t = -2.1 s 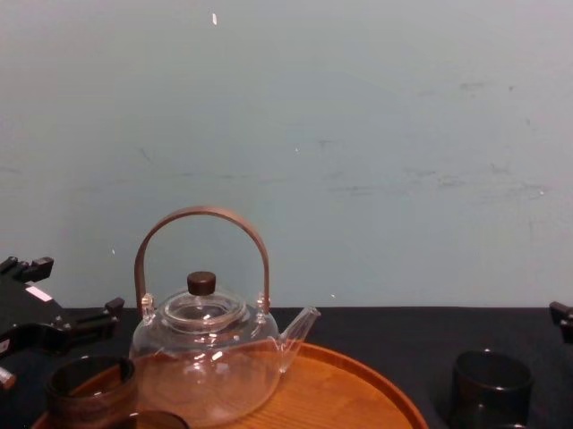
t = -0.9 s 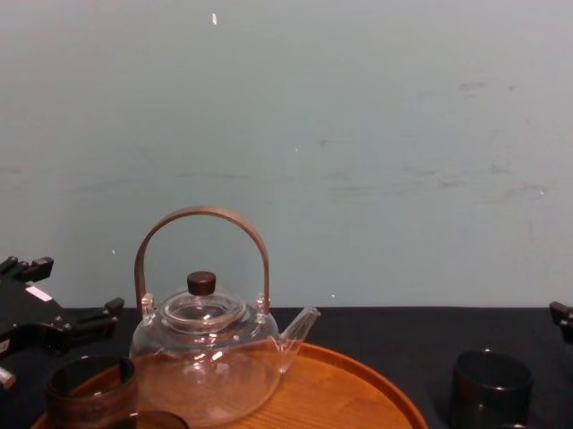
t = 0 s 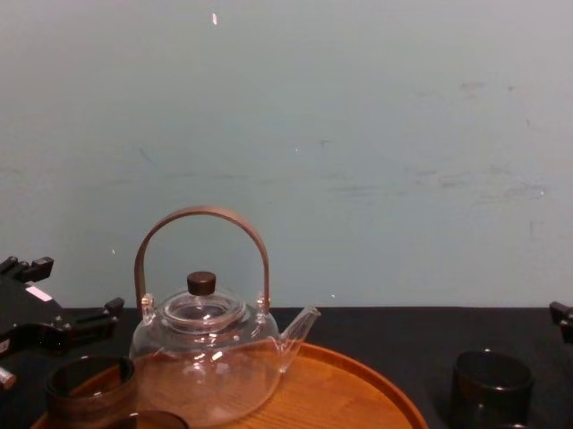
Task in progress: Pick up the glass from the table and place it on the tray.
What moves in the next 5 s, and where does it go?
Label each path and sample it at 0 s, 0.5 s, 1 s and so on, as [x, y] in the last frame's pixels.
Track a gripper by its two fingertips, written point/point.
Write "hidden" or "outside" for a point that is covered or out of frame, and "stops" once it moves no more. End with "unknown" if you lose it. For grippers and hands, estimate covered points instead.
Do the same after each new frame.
right gripper: [553, 311]/[571, 273] [556, 307]/[571, 268] outside outside outside outside outside outside outside outside [497, 427]/[520, 418]

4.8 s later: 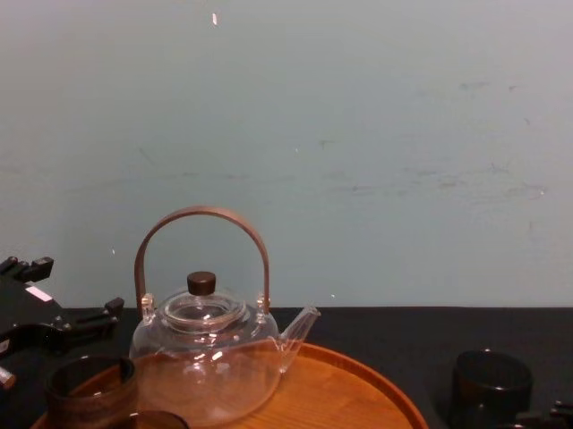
dark tinted glass: [514, 427] [516, 427] [518, 427] [460, 404] [387, 374] [321, 409] [309, 426] stops
right gripper: [497, 427]/[520, 423] [497, 427]/[520, 411] [498, 427]/[519, 399] [435, 409]/[461, 363] [357, 384]/[388, 320] [300, 422]/[321, 362] [290, 427]/[311, 406] [290, 427]/[311, 423] [287, 427]/[314, 422] [286, 427]/[314, 421] [321, 427]/[352, 414]

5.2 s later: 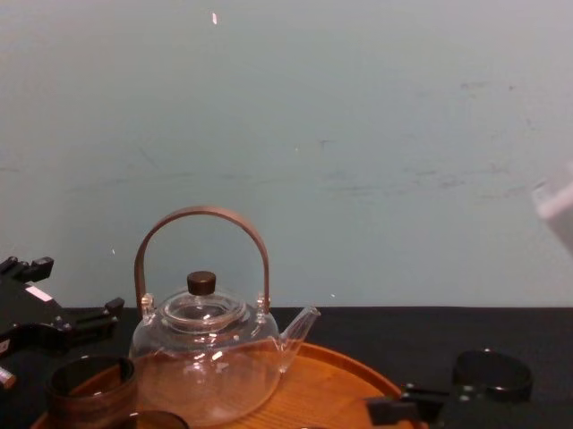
dark tinted glass: [491, 395] [491, 395] [491, 395] [491, 395] [490, 395] [488, 395] [483, 394] [481, 394] [480, 394] [491, 365] [462, 332]
right gripper: [338, 427]/[371, 411] [421, 427]/[458, 395] [509, 426]/[545, 374] [532, 408]/[571, 364] [511, 411]/[560, 372] [469, 416]/[519, 381] [450, 413]/[494, 375] [448, 411]/[492, 375] [447, 409]/[491, 374] [459, 378]/[501, 343] [431, 343]/[471, 305]

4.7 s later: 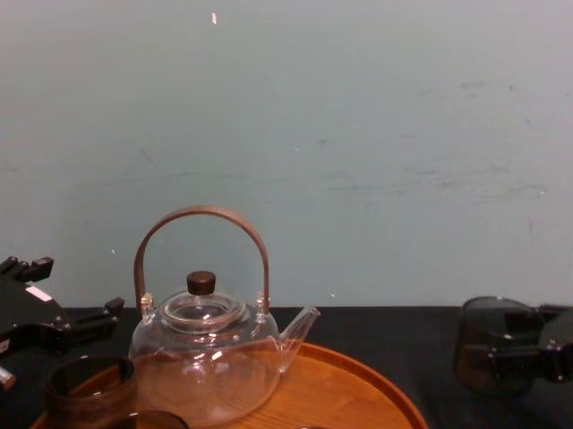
dark tinted glass: [498, 346] [439, 323] [395, 345] [351, 366] [349, 390] [349, 395] [347, 397] stops
right gripper: [467, 357]/[508, 322] [407, 333]/[446, 293] [366, 357]/[403, 316] [324, 380]/[361, 340] [321, 407]/[357, 361] [321, 413]/[357, 367] [320, 415]/[359, 367] [324, 415]/[363, 365] [355, 413]/[391, 359] [423, 405]/[453, 346] [477, 359]/[521, 310]

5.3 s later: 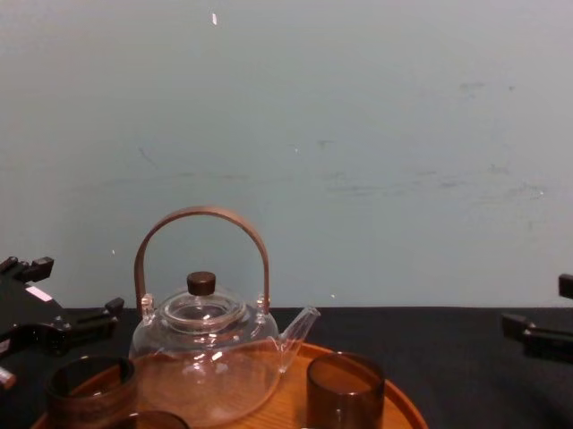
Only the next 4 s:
right gripper: [504, 325]/[560, 285] [516, 341]/[571, 299] stops

